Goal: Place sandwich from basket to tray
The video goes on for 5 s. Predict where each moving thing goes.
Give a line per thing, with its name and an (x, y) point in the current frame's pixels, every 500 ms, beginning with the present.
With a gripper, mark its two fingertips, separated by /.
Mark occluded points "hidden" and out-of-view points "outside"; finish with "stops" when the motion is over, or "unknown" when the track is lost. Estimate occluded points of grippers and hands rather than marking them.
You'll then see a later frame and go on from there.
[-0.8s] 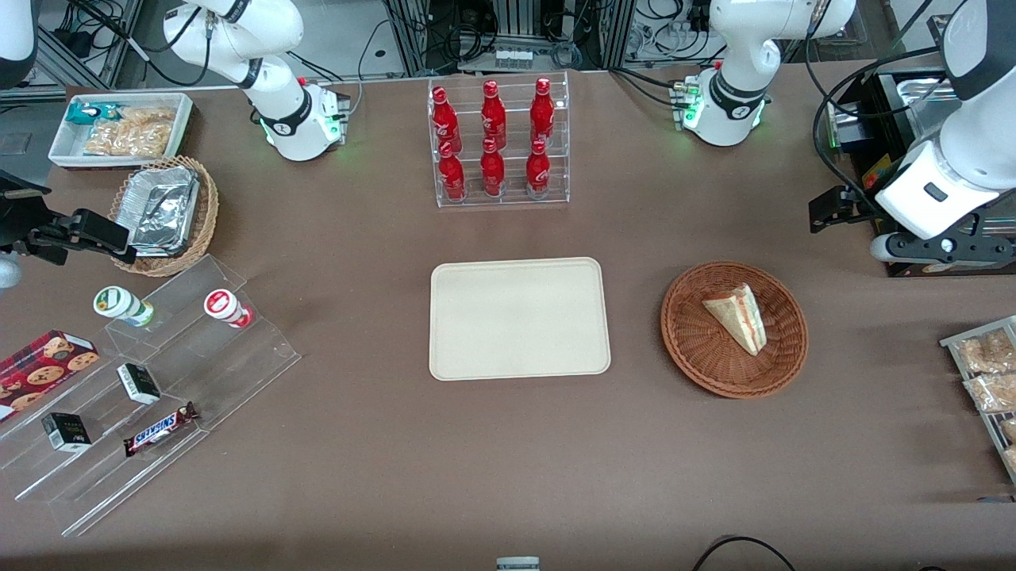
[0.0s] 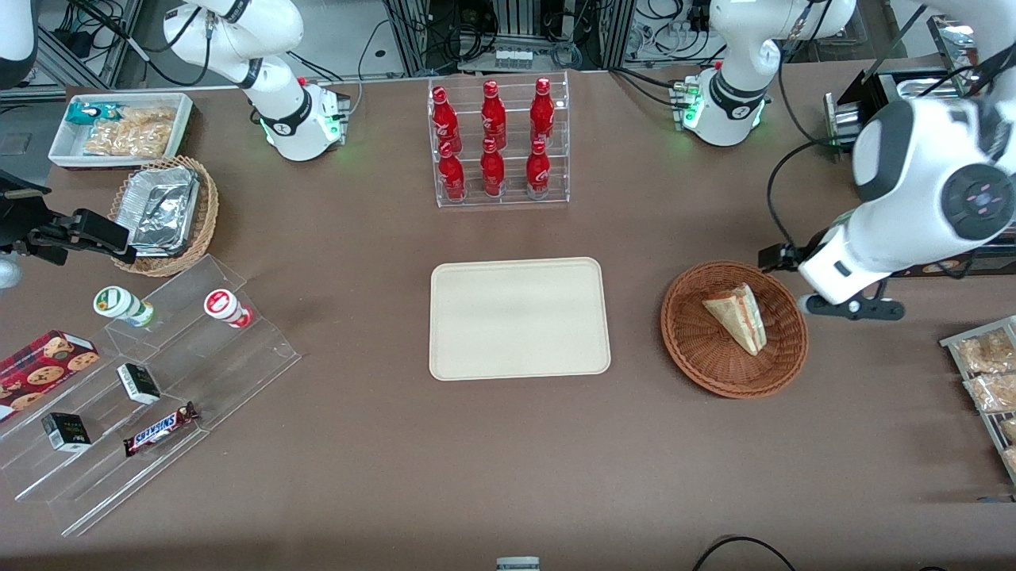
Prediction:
triangular wrapped sandwich: (737, 317) (737, 317) (737, 317) (737, 321) (738, 325) (714, 331) (644, 335) (564, 324) (531, 318) (521, 316) (521, 316)
gripper: (766, 268)/(820, 272) (730, 297)/(774, 290) (725, 314)/(753, 285) (730, 320)/(751, 289) (733, 315)/(741, 304) (727, 315)/(733, 312) (651, 317)/(658, 316) (563, 304)/(570, 302) (530, 300)/(536, 299) (513, 305)/(530, 301) (514, 309)/(557, 296)

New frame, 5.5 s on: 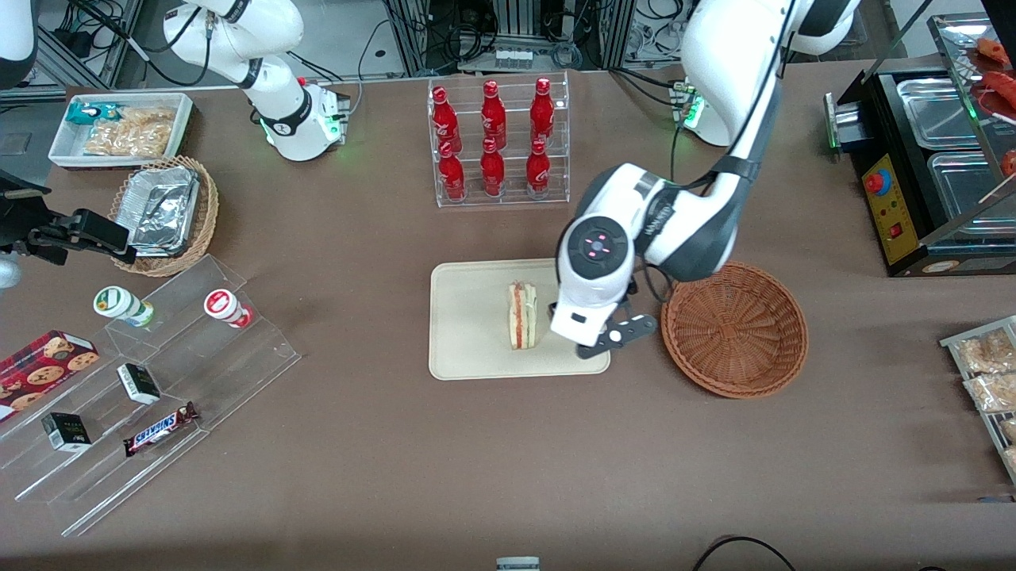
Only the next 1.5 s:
gripper: (573, 319)/(617, 300) (665, 309)/(715, 295) (743, 262)/(799, 261) (779, 237)/(840, 239)

